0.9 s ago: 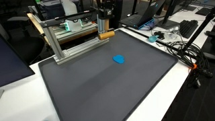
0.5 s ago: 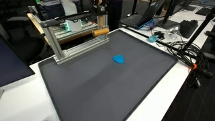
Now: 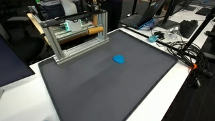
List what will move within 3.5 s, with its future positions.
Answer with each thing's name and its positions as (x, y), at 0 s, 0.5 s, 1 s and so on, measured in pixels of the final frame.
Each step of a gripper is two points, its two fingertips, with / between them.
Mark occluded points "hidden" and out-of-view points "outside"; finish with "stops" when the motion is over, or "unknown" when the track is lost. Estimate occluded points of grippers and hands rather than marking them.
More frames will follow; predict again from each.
gripper: (92, 11)/(98, 11) (90, 11)/(95, 10) (88, 10)/(94, 10) (85, 8)/(96, 7) (85, 4)/(97, 3) outside outside outside

